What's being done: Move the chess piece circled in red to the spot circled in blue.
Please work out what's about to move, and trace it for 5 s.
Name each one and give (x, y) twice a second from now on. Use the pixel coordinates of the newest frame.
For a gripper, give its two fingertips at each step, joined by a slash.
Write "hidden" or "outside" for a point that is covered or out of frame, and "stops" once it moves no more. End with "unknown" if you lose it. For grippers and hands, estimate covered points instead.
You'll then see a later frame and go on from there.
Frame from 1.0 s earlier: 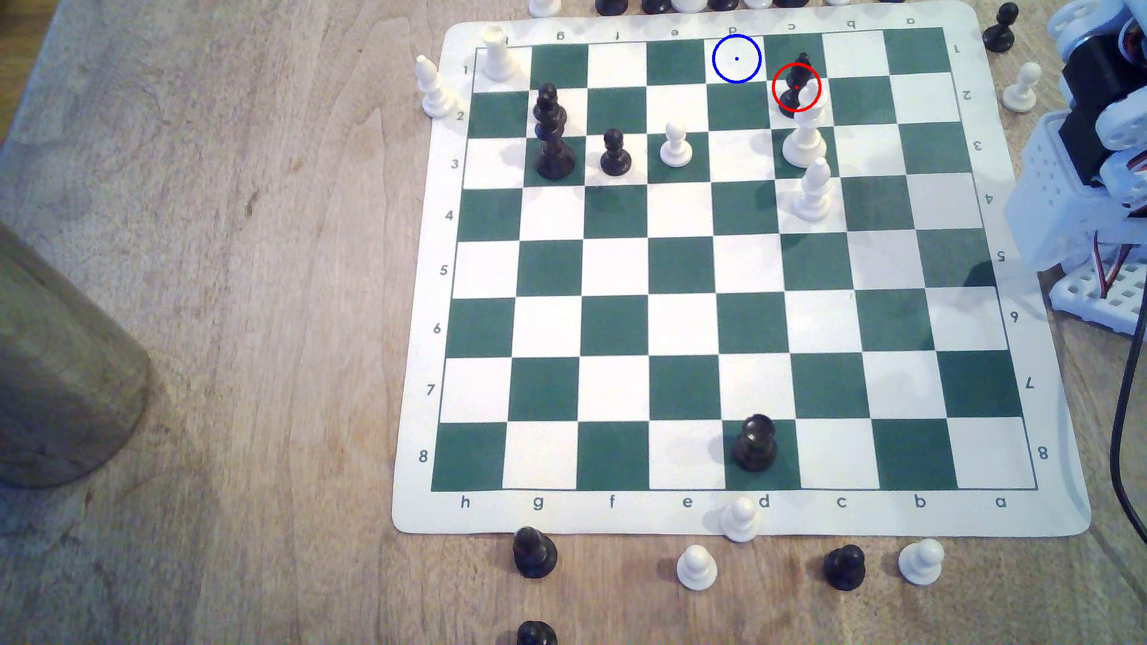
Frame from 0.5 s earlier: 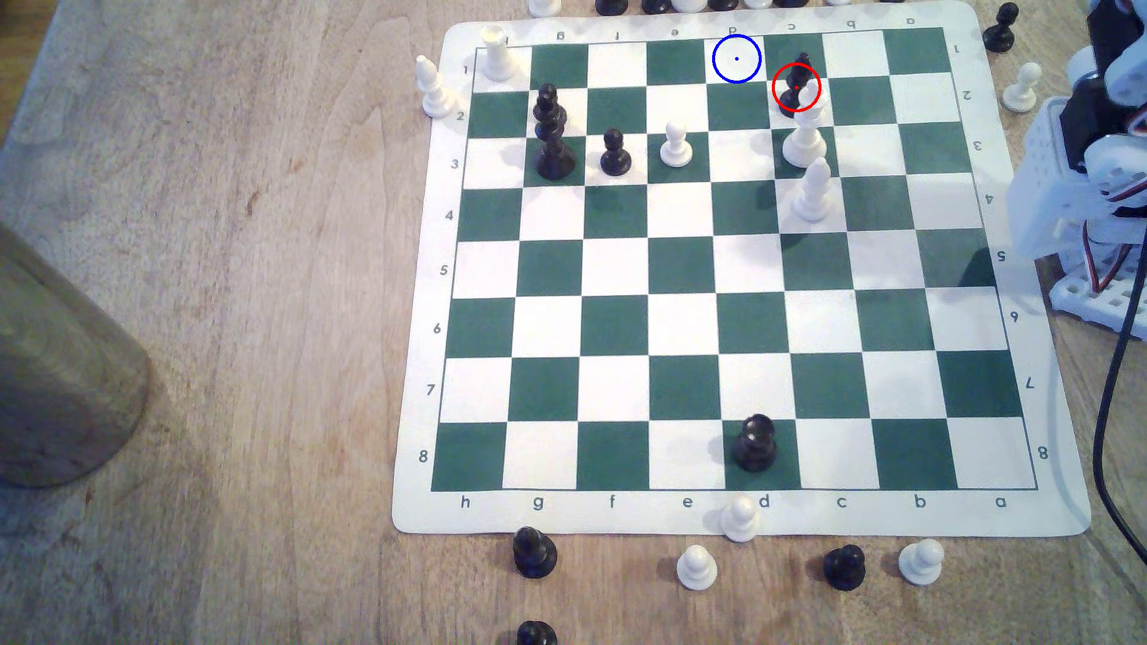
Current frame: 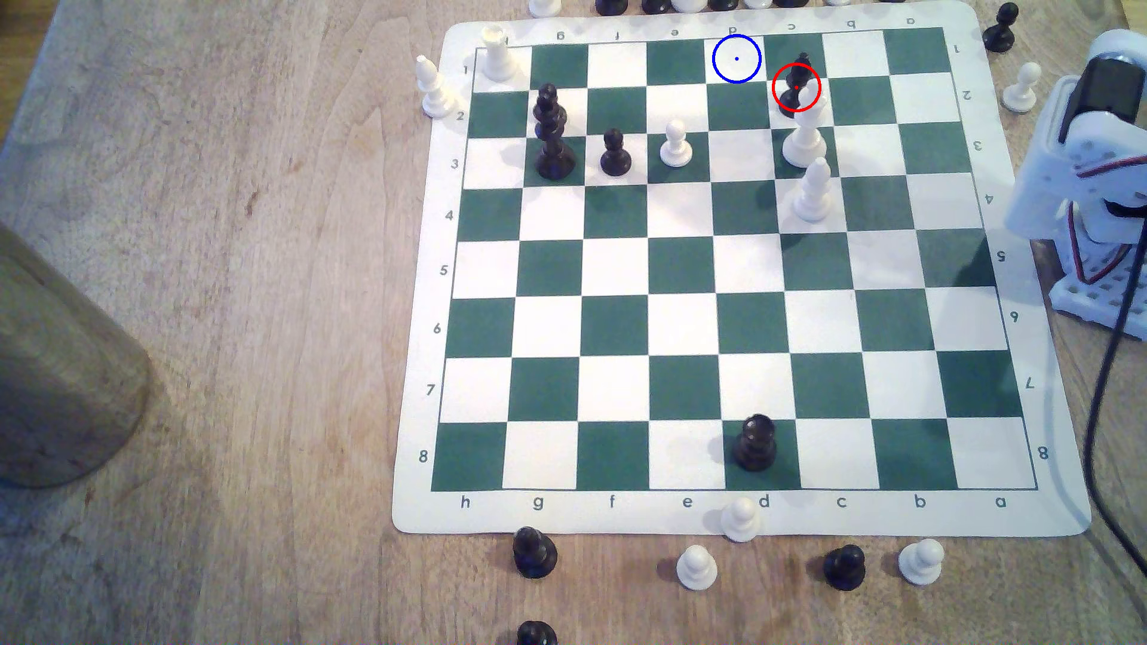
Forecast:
black bishop: (796, 86) (796, 86) (796, 86) (796, 86) (796, 86) (796, 86) (796, 86) (796, 86) (799, 88) (789, 2) (742, 21)
gripper: outside outside (855, 37)/(855, 36) (823, 38)/(845, 22) (787, 60)/(814, 41) (774, 73)/(792, 60) (785, 89)/(801, 76) (786, 99)/(801, 87) (792, 105)/(804, 96) (779, 8)/outside (732, 34)/(743, 25)

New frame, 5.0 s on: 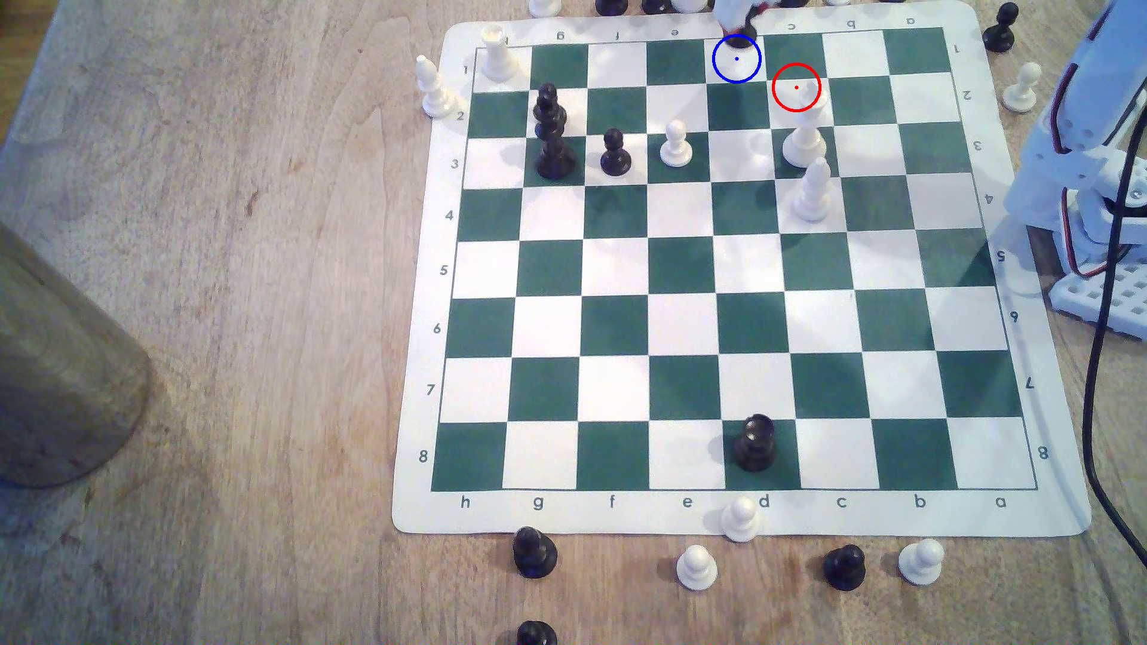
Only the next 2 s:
black bishop: (742, 21) (738, 41) stops
gripper: (732, 34)/(743, 25) (726, 51)/(737, 43) (723, 63)/(733, 54) (725, 59)/(741, 45) (734, 41)/(765, 12)

